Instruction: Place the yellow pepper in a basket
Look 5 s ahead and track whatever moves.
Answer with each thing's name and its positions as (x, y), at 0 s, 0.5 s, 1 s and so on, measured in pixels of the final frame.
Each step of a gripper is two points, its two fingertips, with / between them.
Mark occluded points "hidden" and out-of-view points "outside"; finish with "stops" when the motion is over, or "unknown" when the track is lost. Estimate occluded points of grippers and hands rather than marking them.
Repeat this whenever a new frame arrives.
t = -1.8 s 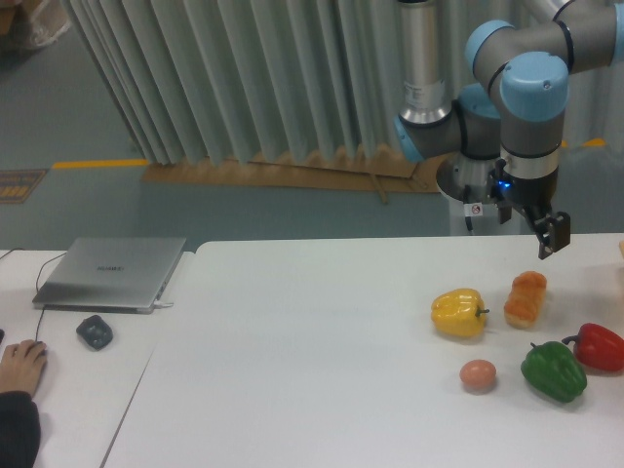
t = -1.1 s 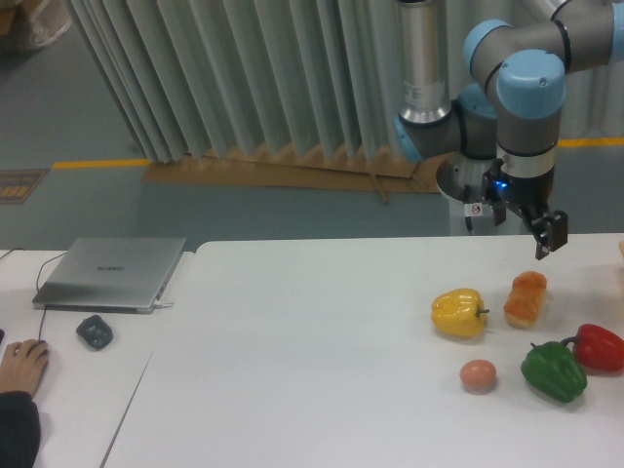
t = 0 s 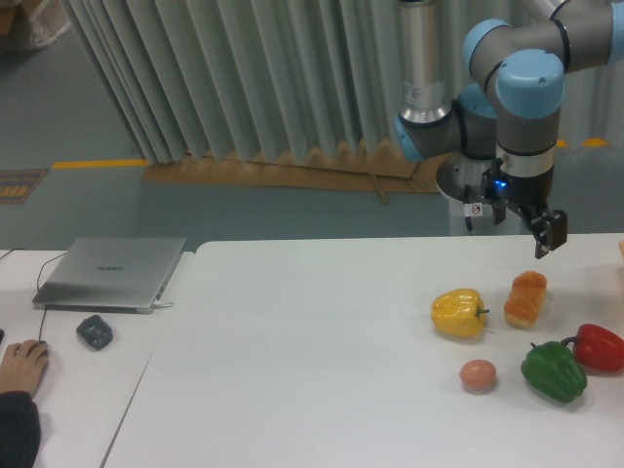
gripper: (544, 260)/(504, 231) (544, 259)/(504, 230) (544, 274)/(503, 244) (523, 292)/(493, 258) (501, 311)/(468, 276) (491, 315)/(463, 280) (485, 330)/(459, 294) (485, 326)/(460, 291) (481, 330)/(457, 294) (480, 333)/(457, 297) (476, 330)/(460, 308)

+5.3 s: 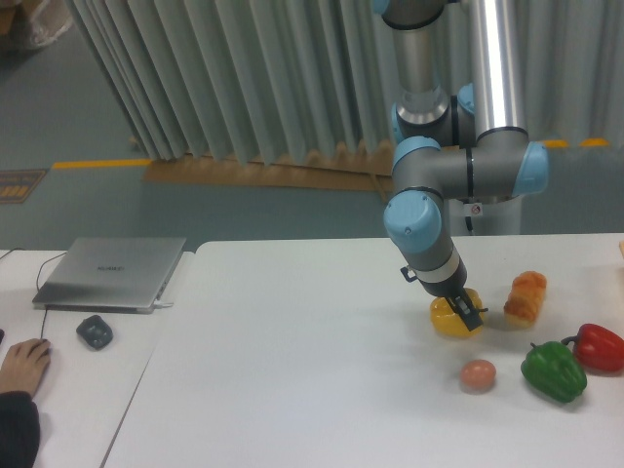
yellow bell pepper: (457, 313) (471, 295) (503, 275) (543, 254) (581, 238) hidden hidden hidden hidden hidden hidden
gripper: (475, 328)/(461, 310) (485, 313)/(470, 296) (520, 277)/(504, 259) (565, 266)/(551, 245) (612, 247)/(600, 226) outside outside outside outside outside outside

